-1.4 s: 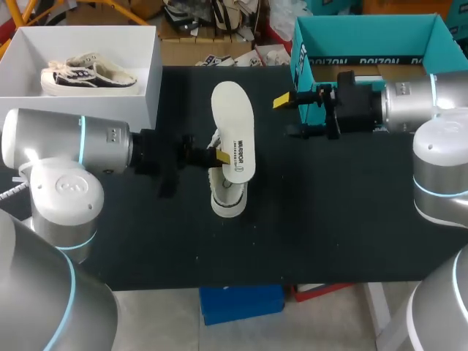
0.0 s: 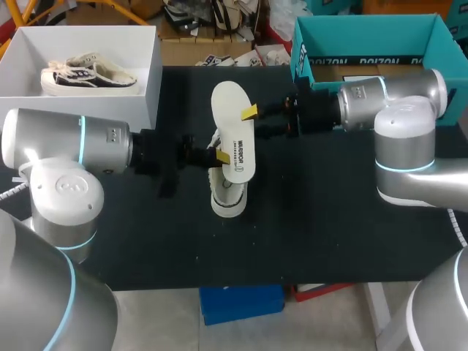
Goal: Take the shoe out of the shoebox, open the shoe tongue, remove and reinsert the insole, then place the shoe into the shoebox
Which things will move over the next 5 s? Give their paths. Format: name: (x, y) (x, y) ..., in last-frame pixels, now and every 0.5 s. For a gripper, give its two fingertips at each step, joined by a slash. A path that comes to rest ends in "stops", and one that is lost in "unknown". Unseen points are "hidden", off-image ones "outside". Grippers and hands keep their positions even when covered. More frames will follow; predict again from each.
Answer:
robot's left gripper: (229, 161)/(228, 161) (229, 161)/(228, 161) (224, 158)/(212, 166) (222, 160)/(191, 168) (233, 162)/(194, 162) (248, 157)/(205, 159) (252, 154)/(209, 154) (253, 141)/(211, 141) (249, 105)/(209, 105) (250, 84)/(211, 85) (253, 69)/(215, 71)

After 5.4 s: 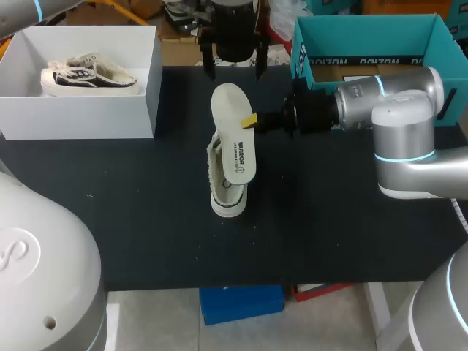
robot's left gripper: (256, 78)/(218, 80) (250, 102)/(210, 105) (251, 134)/(208, 138) (255, 148)/(211, 151) (232, 145)/(194, 153) (215, 144)/(187, 160) (209, 140)/(192, 164) (212, 138)/(206, 164) (220, 130)/(217, 154) (233, 129)/(231, 139) (237, 135)/(237, 137)

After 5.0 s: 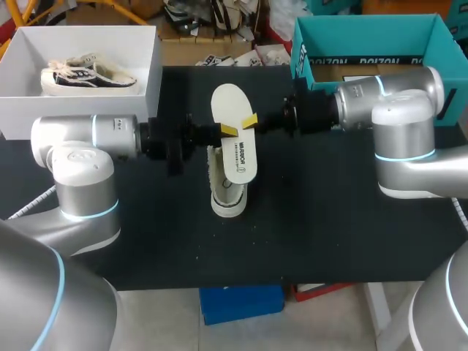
white insole: (235, 133) (236, 146) (222, 178) (208, 201) (202, 207) (207, 200) (215, 191) (221, 184) (225, 179) (228, 176) (228, 176)
robot's left gripper: (237, 135)/(237, 137) (239, 145)/(239, 147) (224, 177)/(223, 179) (210, 199)/(209, 201) (203, 207)/(201, 210) (211, 200)/(209, 202) (216, 192)/(214, 193) (223, 182)/(221, 184) (228, 178)/(226, 180) (237, 171)/(225, 179) (232, 183)/(221, 190)
robot's right gripper: (241, 126)/(241, 127) (250, 123)/(255, 136) (270, 132)/(282, 155) (286, 149)/(303, 173) (293, 156)/(311, 181) stops

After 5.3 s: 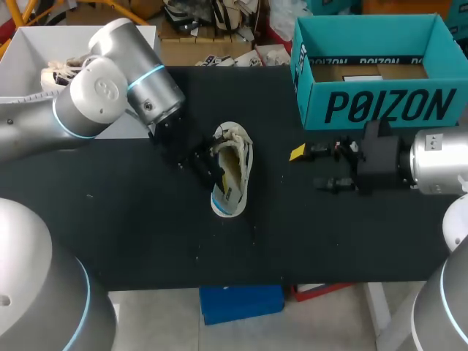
robot's left gripper: (226, 192)/(224, 194) (227, 186)/(224, 188) (231, 183)/(228, 184) (231, 185)/(229, 187) (229, 191)/(227, 193) (228, 185)/(226, 187) (230, 180)/(228, 182) (226, 180)/(224, 182) (228, 178)/(226, 180) (233, 178)/(220, 189) (225, 192)/(222, 194)

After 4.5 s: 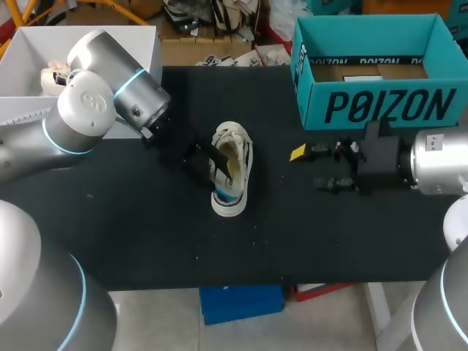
robot's left gripper: (233, 178)/(220, 189) (225, 192)/(222, 194) (227, 187)/(225, 188) (229, 186)/(227, 187) (234, 192)/(231, 195) (229, 176)/(214, 185) (220, 190)/(220, 190) (224, 193)/(224, 193) (226, 200)/(226, 200) (236, 197)/(236, 197) (227, 163)/(227, 163)

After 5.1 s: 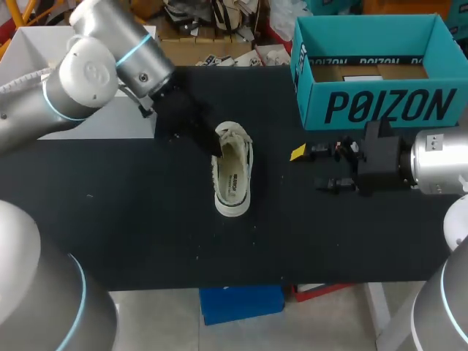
robot's left gripper: (223, 155)/(223, 155) (215, 135)/(215, 135) (227, 128)/(227, 128) (230, 147)/(230, 147) (229, 159)/(229, 159) (215, 139)/(215, 139) (194, 132)/(186, 140) (190, 124)/(164, 152) (185, 126)/(166, 158) (156, 120)/(147, 151) (145, 121)/(138, 152)

